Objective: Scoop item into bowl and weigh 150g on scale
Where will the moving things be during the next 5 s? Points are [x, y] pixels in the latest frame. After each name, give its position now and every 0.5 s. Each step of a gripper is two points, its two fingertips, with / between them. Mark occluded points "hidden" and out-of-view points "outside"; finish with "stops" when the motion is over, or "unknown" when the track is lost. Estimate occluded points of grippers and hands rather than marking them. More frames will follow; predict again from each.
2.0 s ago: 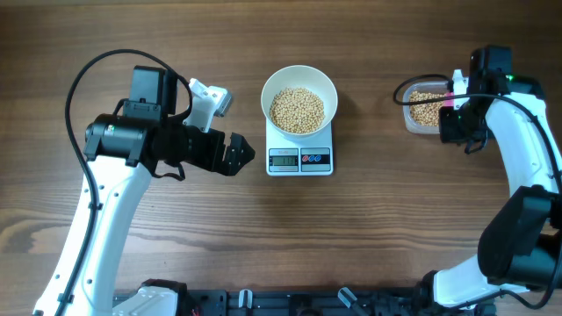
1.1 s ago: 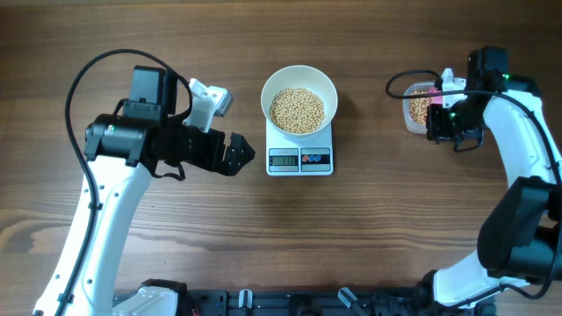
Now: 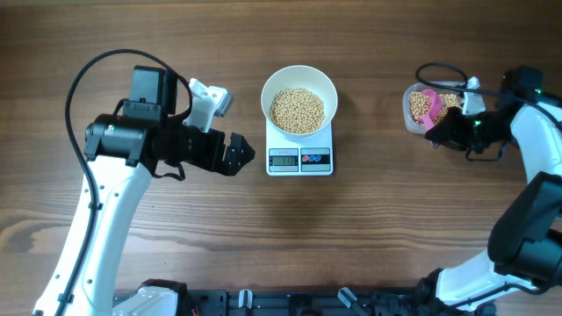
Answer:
pink measuring scoop: [431, 111] [436, 110] [435, 111] [435, 111] [432, 100] [430, 88] [391, 71] [345, 78] [331, 86] [322, 92] [319, 94]
robot's right gripper: [428, 135]/[428, 136] [436, 131]/[436, 132] [438, 134]/[438, 135] [438, 134]/[438, 134] [437, 128]/[437, 129] [432, 114]/[432, 114] [399, 101]/[399, 101] [351, 109]/[351, 109] [340, 115]/[340, 115] [332, 122]/[332, 122] [331, 123]/[331, 123]

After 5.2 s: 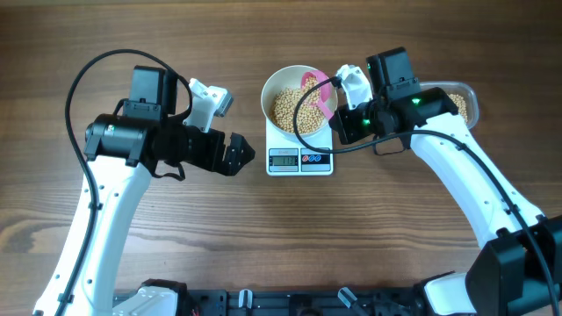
pink measuring scoop: [319, 94] [314, 97] [315, 97] [316, 96] [316, 96] [315, 97] [316, 94] [313, 92] [311, 89] [341, 83] [433, 87]
robot's right gripper: [332, 123]/[333, 123] [329, 126]/[329, 126] [332, 126]/[332, 126] [332, 126]/[333, 125] [333, 127]/[333, 126] [335, 125]/[335, 125] [338, 122]/[338, 122] [336, 114]/[337, 114] [334, 114]/[334, 114] [349, 102]/[349, 102] [435, 120]/[435, 120]

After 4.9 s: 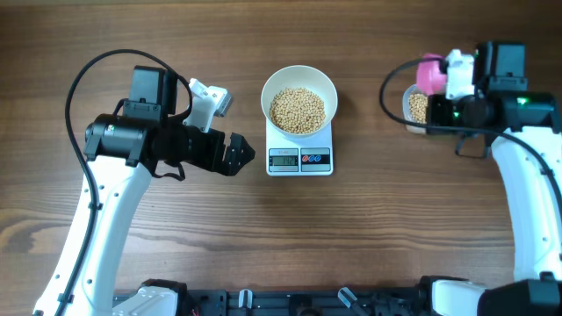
pink measuring scoop: [431, 83] [442, 105] [434, 110] [429, 105] [443, 105] [446, 98] [406, 77] [345, 75] [318, 80] stops
robot's right gripper: [431, 115]/[432, 115] [441, 134]/[442, 134] [433, 136]/[433, 136] [427, 132]/[427, 132] [444, 131]/[444, 131] [449, 125]/[449, 126] [421, 112]/[421, 112] [348, 102]/[348, 101] [331, 110]/[331, 110] [337, 108]/[337, 108] [338, 107]/[338, 107]

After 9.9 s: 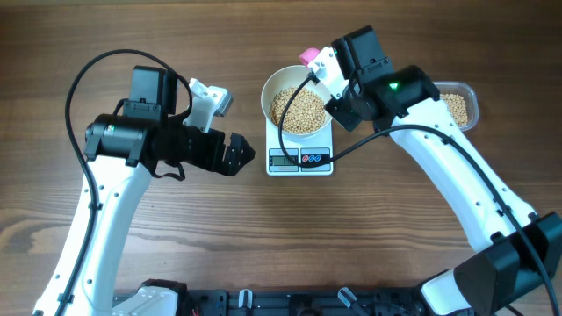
pink measuring scoop: [317, 73] [314, 74] [311, 75] [346, 57] [418, 50] [445, 87] [439, 101] [429, 108] [428, 110] [438, 108] [448, 89]
robot's right gripper: [344, 97]/[344, 97] [338, 99]/[338, 99] [333, 105]/[333, 104] [343, 90]/[343, 90] [438, 91]/[438, 91] [447, 123]/[448, 123] [439, 130]/[439, 130] [425, 131]/[425, 131] [425, 133]/[425, 134] [441, 132]/[441, 132] [446, 117]/[446, 117]

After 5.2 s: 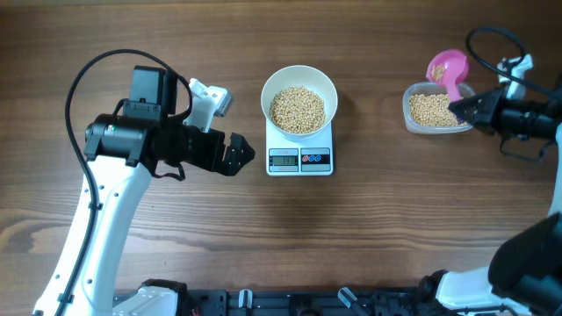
pink measuring scoop: [449, 76] [370, 54] [331, 53] [325, 63] [322, 73] [320, 74] [314, 76] stops
robot's right gripper: [451, 103]/[451, 103] [372, 75]/[372, 75] [340, 89]/[340, 89] [338, 97]/[339, 97] [340, 101]/[341, 101] [335, 104]/[336, 104] stops

